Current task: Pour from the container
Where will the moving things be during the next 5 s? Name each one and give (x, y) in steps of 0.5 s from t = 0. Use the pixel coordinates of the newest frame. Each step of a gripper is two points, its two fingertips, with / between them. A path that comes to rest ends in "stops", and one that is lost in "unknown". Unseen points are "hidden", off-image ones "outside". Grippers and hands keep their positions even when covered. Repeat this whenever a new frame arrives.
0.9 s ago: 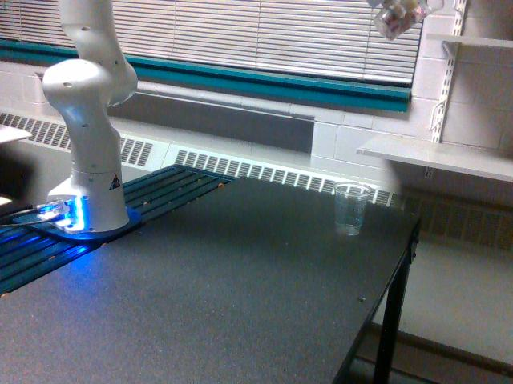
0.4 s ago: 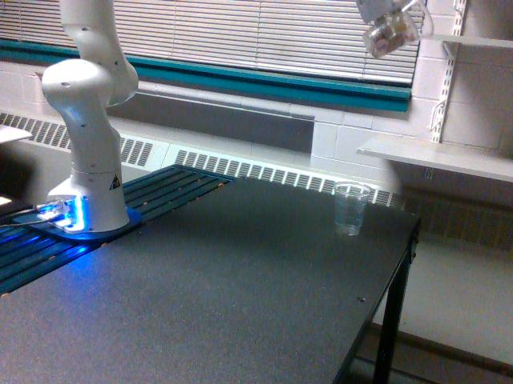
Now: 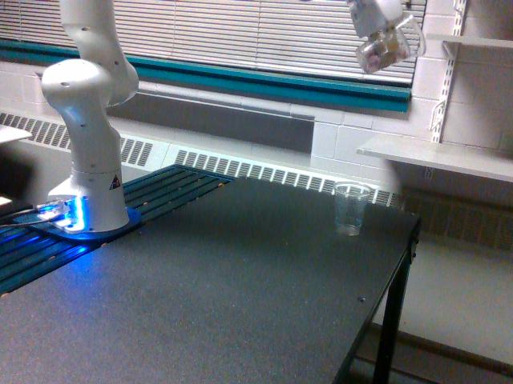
clear plastic cup with candies: (390, 46) (374, 77) (352, 102) (333, 114) (332, 124) (331, 133) (330, 140) (326, 145) (325, 149) (323, 157) (327, 154)
red and white candies: (382, 55) (366, 85) (343, 110) (325, 122) (324, 131) (322, 139) (321, 146) (318, 151) (317, 155) (319, 164) (322, 162)
gripper: (388, 52)/(386, 52) (372, 80)/(371, 80) (349, 105)/(348, 105) (330, 117)/(329, 117) (328, 124)/(327, 123) (331, 136)/(329, 135) (330, 144)/(328, 144) (324, 147)/(322, 146) (322, 149)/(321, 147) (320, 158)/(318, 157) (325, 155)/(324, 154)

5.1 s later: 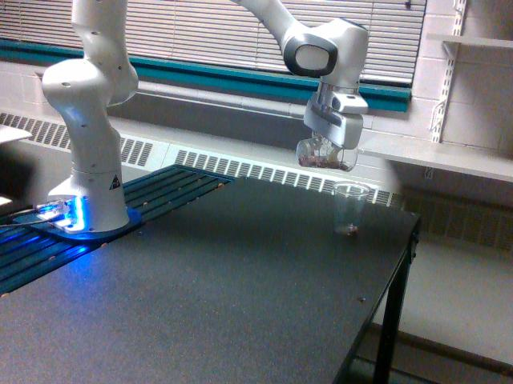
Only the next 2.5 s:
red and white candies: (322, 162) (319, 161) (320, 162) (330, 184) (340, 205) (348, 222)

